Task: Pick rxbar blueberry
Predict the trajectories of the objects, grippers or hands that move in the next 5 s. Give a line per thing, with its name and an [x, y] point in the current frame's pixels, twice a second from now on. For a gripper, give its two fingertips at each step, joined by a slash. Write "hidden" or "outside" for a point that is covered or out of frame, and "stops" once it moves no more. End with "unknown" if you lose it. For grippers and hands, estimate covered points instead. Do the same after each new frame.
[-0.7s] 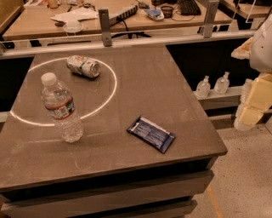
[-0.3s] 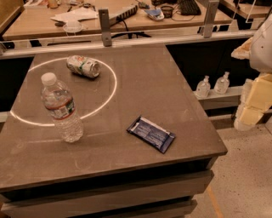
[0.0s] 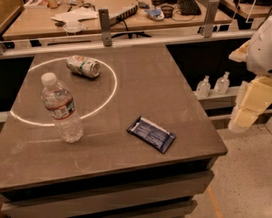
robot gripper: [234, 129]/[230, 57] [203, 145]/[219, 81] [190, 150]/[214, 90] [178, 154]/[207, 93] [151, 167]/[190, 104] [135, 168]/[175, 109] [130, 164]/[167, 107] [130, 161]/[166, 106] [133, 157]/[168, 106] [136, 153]/[170, 108] [140, 148]/[162, 118]

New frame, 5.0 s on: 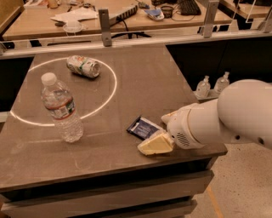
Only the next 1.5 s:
robot gripper: [140, 148]/[162, 118] [142, 142]/[156, 123] [142, 138]/[153, 123] [141, 137]/[151, 121]

